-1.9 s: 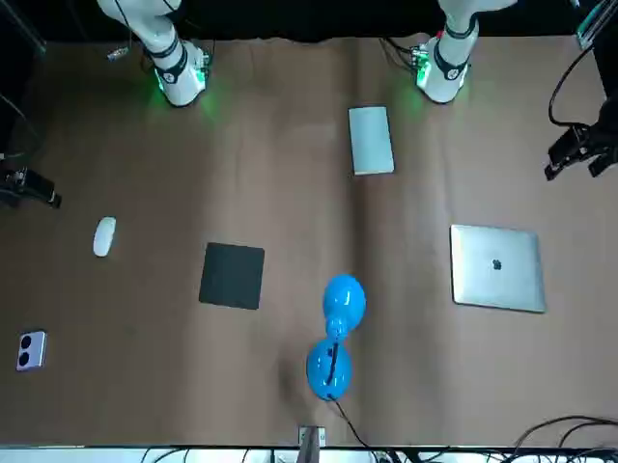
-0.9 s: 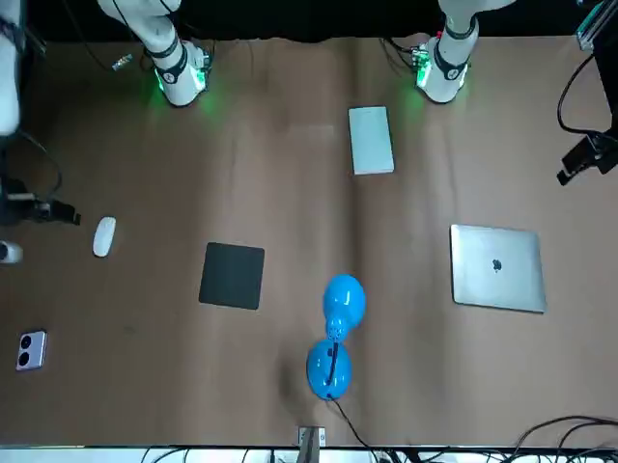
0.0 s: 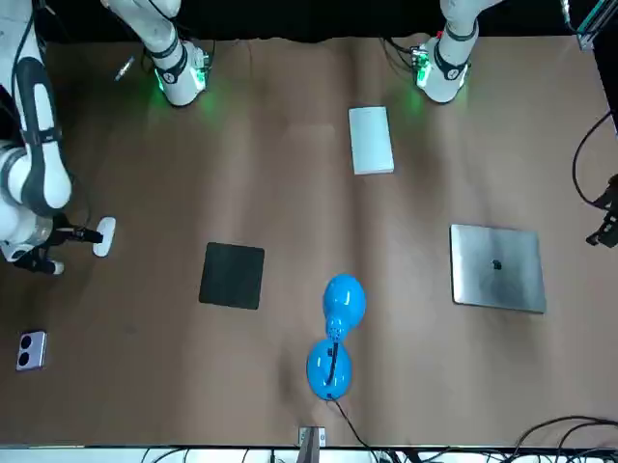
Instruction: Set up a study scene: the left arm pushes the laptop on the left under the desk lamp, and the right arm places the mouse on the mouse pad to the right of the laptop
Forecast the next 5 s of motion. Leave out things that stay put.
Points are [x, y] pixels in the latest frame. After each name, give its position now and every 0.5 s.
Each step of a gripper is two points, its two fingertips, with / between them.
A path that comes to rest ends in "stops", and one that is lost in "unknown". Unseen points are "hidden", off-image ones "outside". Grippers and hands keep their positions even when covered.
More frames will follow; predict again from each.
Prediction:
white computer mouse: [104, 236] [104, 236] [104, 236] [104, 236] [104, 237] [106, 246] [130, 263] [167, 272] [204, 281] [222, 283] [224, 282]
closed silver laptop: [497, 268] [497, 268] [497, 268] [497, 268] [497, 268] [497, 268] [492, 270] [482, 274] [469, 278] [452, 281] [433, 284]
left gripper: [101, 237]/[61, 268] [112, 233]/[77, 256] [113, 231]/[81, 253] [114, 233]/[85, 254] [113, 234]/[86, 254] [116, 241]/[89, 261] [140, 257]/[109, 277] [178, 268]/[148, 287] [214, 277]/[186, 299] [231, 279]/[208, 304] [234, 279]/[213, 305]
right gripper: [590, 241]/[612, 244] [581, 269]/[577, 232] [563, 286]/[554, 248] [557, 286]/[548, 251] [555, 283]/[547, 249] [547, 283]/[541, 249] [542, 286]/[537, 252] [533, 289]/[525, 254] [519, 292]/[511, 255] [502, 295]/[494, 257] [483, 298]/[475, 258]

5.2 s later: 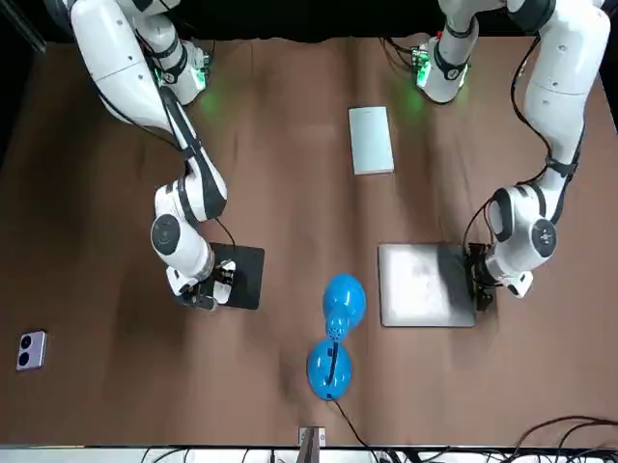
closed silver laptop: [426, 286] [399, 283] [369, 279] [343, 274] [329, 272] [325, 272] stops
left gripper: [234, 279]/[214, 305] [236, 277]/[220, 302] [237, 276]/[221, 301] [235, 275]/[219, 300] [229, 273]/[205, 297] [179, 263]/[140, 291] [123, 251]/[67, 284] [89, 241]/[24, 277] [82, 232]/[15, 268] [75, 225]/[8, 258] [72, 229]/[5, 260]
right gripper: [475, 299]/[467, 258] [447, 298]/[440, 257] [417, 292]/[412, 252] [391, 285]/[386, 246] [377, 283]/[372, 244] [379, 286]/[375, 248] [384, 291]/[380, 252] [395, 292]/[394, 253] [419, 286]/[428, 252] [452, 274]/[475, 252] [476, 260]/[509, 246]

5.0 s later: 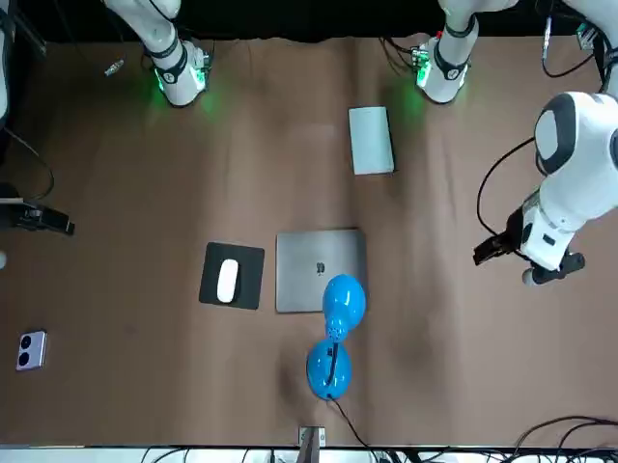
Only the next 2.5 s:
right gripper: [476, 260]/[509, 246] [492, 240]/[531, 235] [515, 207]/[556, 206] [529, 175]/[573, 173] [521, 201]/[565, 199] [538, 204]/[583, 203]

